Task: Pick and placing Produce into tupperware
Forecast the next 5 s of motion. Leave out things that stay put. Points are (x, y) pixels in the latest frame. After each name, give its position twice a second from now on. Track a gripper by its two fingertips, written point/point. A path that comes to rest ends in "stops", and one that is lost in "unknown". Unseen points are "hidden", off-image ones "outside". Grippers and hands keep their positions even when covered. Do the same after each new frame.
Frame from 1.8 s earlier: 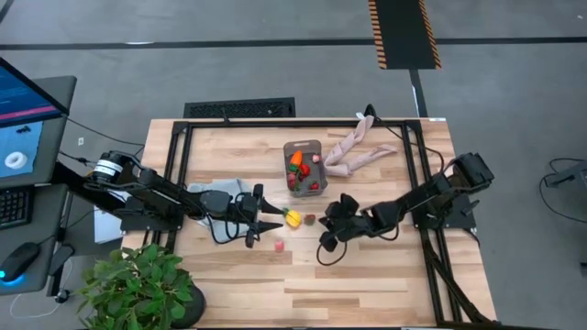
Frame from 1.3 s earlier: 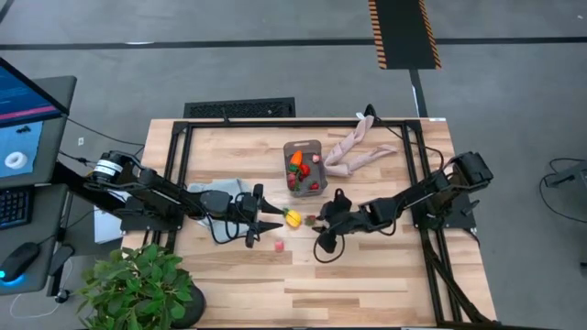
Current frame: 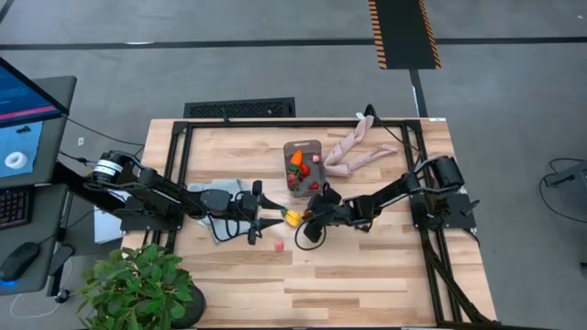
red strawberry with green leaves: (308, 216) (297, 210) (294, 200) hidden hidden (316, 171) stops
robot's left gripper: (285, 209)/(284, 221) (285, 209)/(284, 220) (285, 209)/(284, 220) (285, 207)/(285, 218) (285, 203)/(285, 214) (283, 204)/(284, 214) (283, 199)/(285, 209) (283, 198)/(285, 208) (282, 193)/(285, 203) (281, 196)/(284, 204) (277, 201)/(282, 207)
robot's right gripper: (304, 218)/(307, 211) (292, 223)/(295, 216) (297, 184)/(301, 176) (300, 179)/(308, 168) (296, 177)/(303, 159) (327, 200)/(320, 178) (376, 238)/(358, 214) (370, 239)/(355, 216) (361, 233)/(351, 211) stops

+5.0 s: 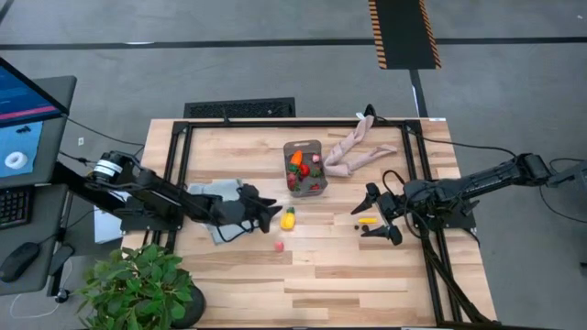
yellow toy pepper: (288, 220) (288, 220) (288, 220) (289, 219) (290, 218) hidden hidden hidden hidden (311, 191) hidden
robot's left gripper: (277, 201)/(282, 207) (275, 205)/(282, 210) (277, 211)/(287, 215) (279, 213)/(296, 221) (283, 215)/(301, 223) (285, 215)/(304, 223) (285, 216)/(298, 221) (286, 216)/(295, 220) (297, 213)/(305, 221) (309, 188)/(316, 196) (305, 166)/(313, 173)

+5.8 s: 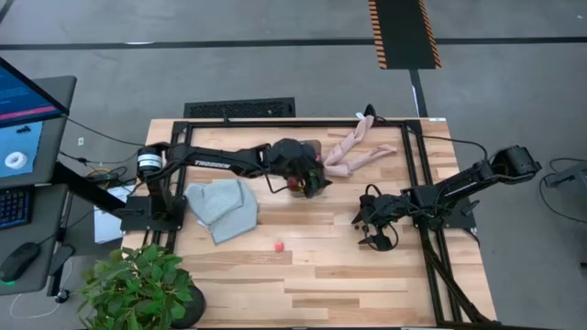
robot's left gripper: (323, 166)/(330, 181) (326, 161)/(328, 180) (316, 170)/(314, 193) (313, 177)/(310, 200) (296, 176)/(292, 200) (284, 186)/(279, 210) stops
robot's right gripper: (358, 243)/(352, 223) (359, 243)/(352, 223) (353, 243)/(347, 223) (345, 231)/(345, 214) (358, 225)/(364, 210) (359, 237)/(365, 224) (357, 230)/(365, 217) (352, 235)/(359, 222) (352, 236)/(360, 223) (355, 231)/(356, 228) (348, 225)/(348, 224)

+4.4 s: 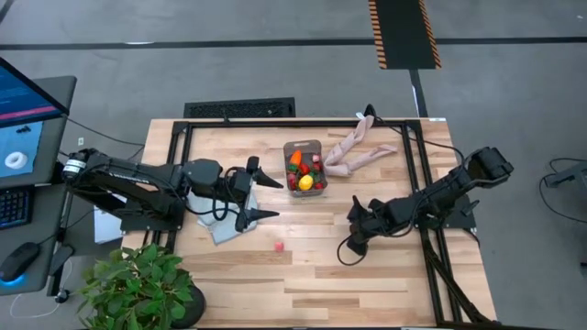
robot's right gripper: (354, 232)/(357, 227) (349, 227)/(349, 226) (349, 231)/(353, 223) (353, 235)/(357, 226) (354, 232)/(356, 227) (350, 227)/(351, 224) (334, 211)/(335, 207) (314, 182)/(316, 178) (314, 180)/(318, 172) (333, 194)/(338, 184) (357, 221)/(362, 211)

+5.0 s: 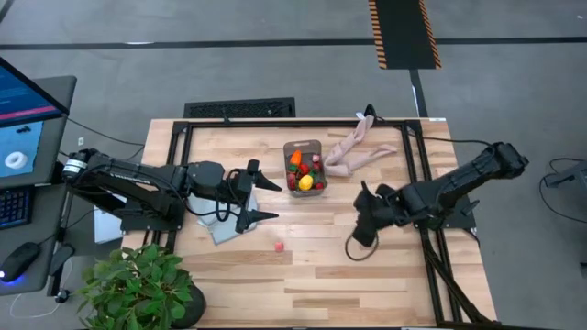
robot's right gripper: (357, 221)/(362, 211) (364, 232)/(371, 222) (364, 233)/(372, 224) (363, 236)/(371, 225) (362, 232)/(367, 226) (346, 223)/(350, 217) (322, 183)/(326, 177) (312, 178)/(315, 170) (344, 195)/(348, 185) (364, 222)/(368, 210) (372, 224)/(376, 213)

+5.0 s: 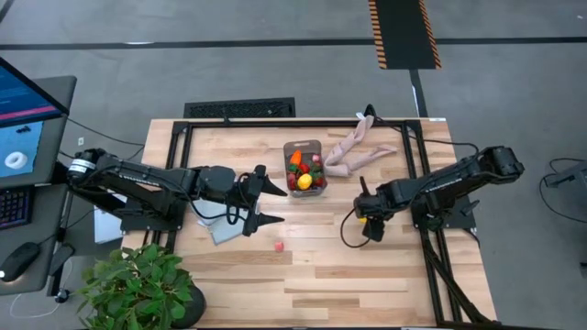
small yellow corn cob: (368, 220) (366, 218) (359, 212) (335, 189) (312, 172) (300, 168) stops
robot's left gripper: (287, 196)/(284, 219) (287, 196)/(284, 219) (287, 196)/(284, 219) (286, 196)/(283, 220) (286, 196)/(283, 219) (283, 190)/(284, 211) (282, 190)/(284, 212) (276, 192)/(278, 214) (280, 215)/(279, 235) (283, 233)/(281, 252) (282, 234)/(281, 252)
robot's right gripper: (372, 224)/(376, 213) (368, 223)/(372, 214) (363, 215)/(363, 214) (336, 198)/(337, 197) (312, 176)/(312, 174) (304, 176)/(308, 166) (323, 185)/(322, 172) (359, 227)/(350, 212) (368, 249)/(358, 233) (371, 253)/(361, 237) (371, 253)/(361, 237)

